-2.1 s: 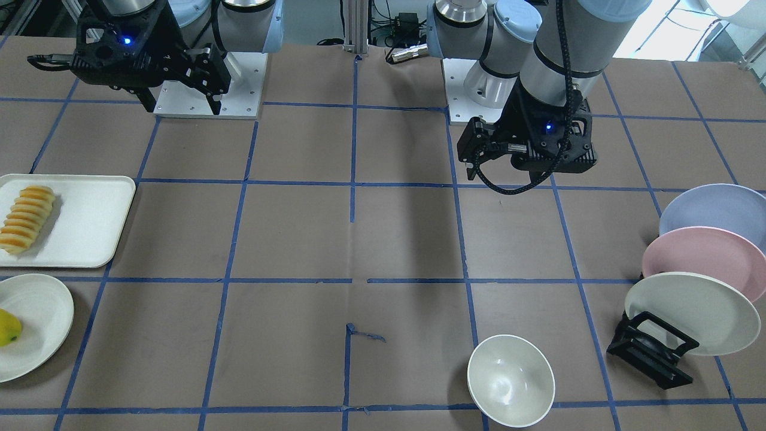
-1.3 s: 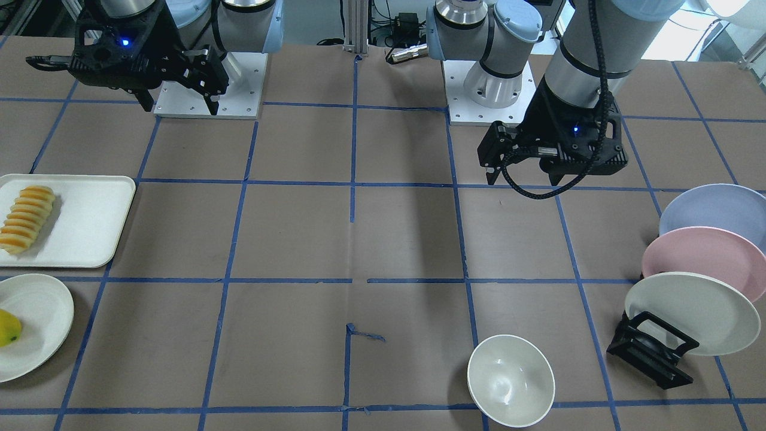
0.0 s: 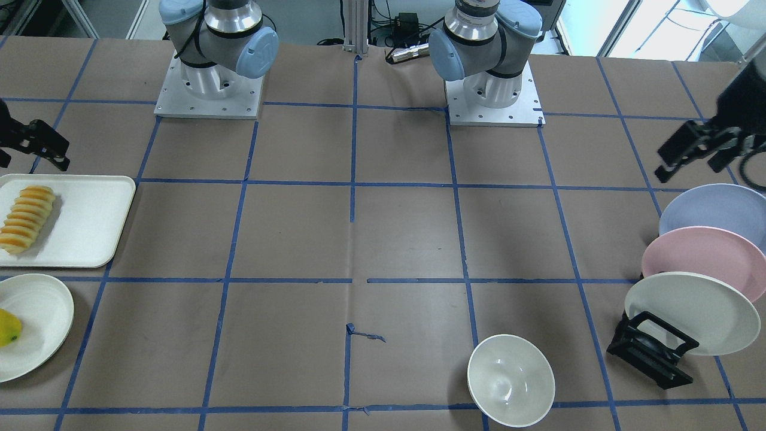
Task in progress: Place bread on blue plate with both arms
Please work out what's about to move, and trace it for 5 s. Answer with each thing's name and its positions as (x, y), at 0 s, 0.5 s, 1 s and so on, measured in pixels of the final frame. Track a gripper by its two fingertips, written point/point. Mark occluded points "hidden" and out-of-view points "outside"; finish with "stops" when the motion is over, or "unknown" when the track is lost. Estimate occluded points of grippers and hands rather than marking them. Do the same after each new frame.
ridged yellow bread loaf: (26, 219) (26, 219) (26, 219) (26, 219) (26, 219) (25, 218) (24, 213) (26, 200) (27, 188) (35, 175) (64, 162)
blue plate: (717, 221) (717, 221) (717, 221) (717, 221) (717, 221) (718, 220) (718, 211) (719, 193) (720, 174) (693, 163) (603, 174)
robot's left gripper: (703, 174)/(653, 183) outside outside outside/(757, 215) outside/(758, 209) (764, 202)/(760, 206) (765, 203)/(765, 203) outside outside (740, 132)/(740, 132) (654, 159)/(654, 159)
robot's right gripper: (66, 166)/(12, 162) (12, 205)/outside (20, 220)/outside (33, 223)/outside (38, 223)/outside (38, 225)/(8, 225) (16, 223)/(9, 223) (1, 212)/outside (13, 194)/(8, 194) (37, 181)/(32, 182) (63, 170)/(58, 171)

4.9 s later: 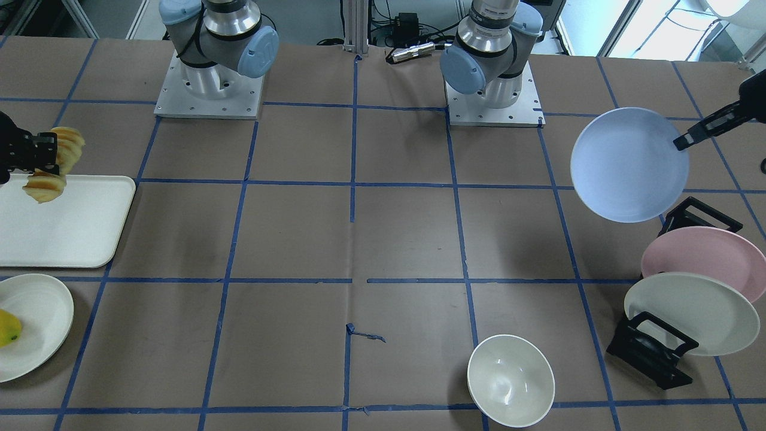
ridged yellow bread loaf: (54, 164) (99, 155) (150, 147) (208, 148) (260, 167) (299, 192) (330, 217) (357, 241) (364, 247) (372, 253) (375, 256)
blue plate: (630, 165) (507, 207) (406, 241) (361, 254) (356, 259) stops
robot's left gripper: (675, 149)/(675, 149) (562, 204)/(562, 204) (449, 250)/(449, 250) (404, 266)/(404, 266) (414, 275)/(396, 267) (467, 262)/(423, 249) (529, 207)/(477, 199) (539, 162)/(483, 157) (531, 160)/(476, 158) (526, 162)/(471, 160) (524, 166)/(469, 163)
robot's right gripper: (57, 172)/(52, 173) (96, 162)/(90, 163) (152, 154)/(147, 155) (212, 149)/(207, 150) (257, 164)/(251, 165) (304, 192)/(299, 193) (334, 215)/(329, 215) (352, 243)/(348, 243) (366, 251)/(361, 251) (374, 252)/(352, 253) (364, 251)/(331, 253)

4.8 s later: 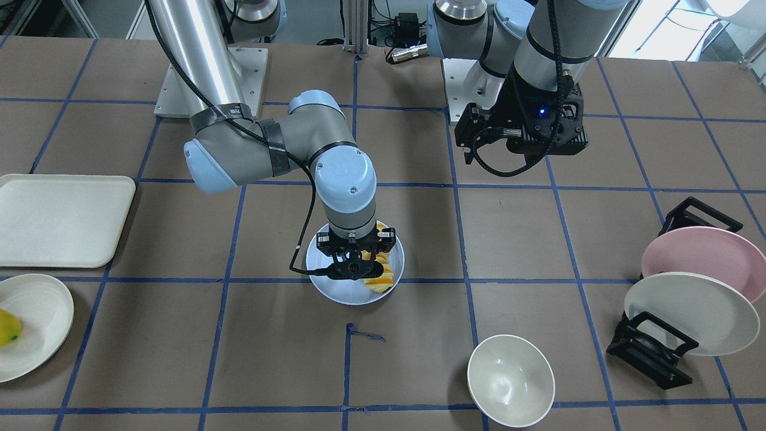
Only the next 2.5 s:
robot's right gripper: (371, 253)/(346, 254) (343, 237)/(296, 240) (275, 194)/(222, 199) (227, 141)/(169, 143) (223, 130)/(164, 133) (225, 130)/(166, 133)

